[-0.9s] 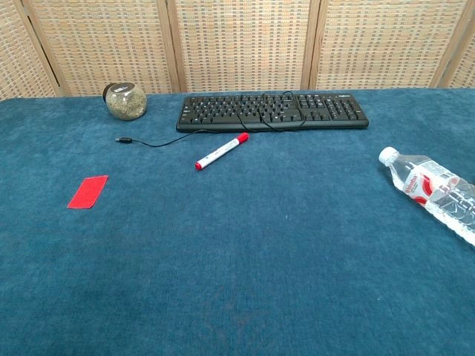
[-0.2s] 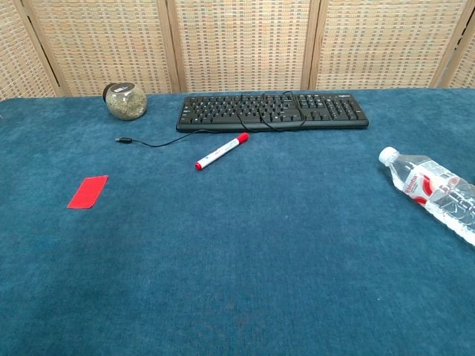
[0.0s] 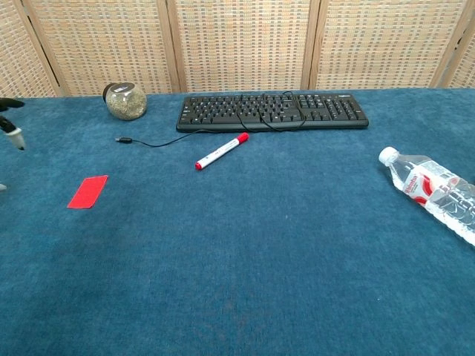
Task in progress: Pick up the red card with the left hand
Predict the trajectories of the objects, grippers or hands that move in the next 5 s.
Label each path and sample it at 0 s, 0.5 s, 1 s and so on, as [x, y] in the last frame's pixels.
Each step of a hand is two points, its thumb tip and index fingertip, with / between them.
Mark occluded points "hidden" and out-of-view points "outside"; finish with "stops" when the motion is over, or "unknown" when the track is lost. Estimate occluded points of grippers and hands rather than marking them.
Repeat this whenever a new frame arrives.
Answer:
left robot hand: [6, 188]/[22, 148] [45, 199]/[60, 163] [70, 209]/[85, 175] [74, 212]/[89, 178] [79, 191]/[92, 158] [68, 193]/[80, 162] [72, 205]/[81, 178] [78, 207]/[87, 180] [80, 210]/[88, 183] [83, 208]/[90, 182] [85, 204]/[91, 188]

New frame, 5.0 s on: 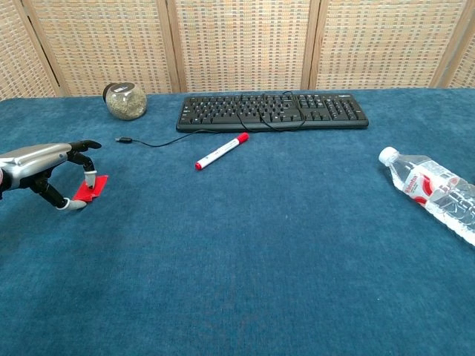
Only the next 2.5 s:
red card: [90, 189] [90, 189] [90, 185] [88, 177] [92, 147] [99, 111]
left robot hand: [85, 204]/[91, 188] [86, 203]/[88, 192] [84, 189]/[88, 188] [82, 173]/[87, 173] [83, 139]/[88, 137] [86, 101]/[90, 99]

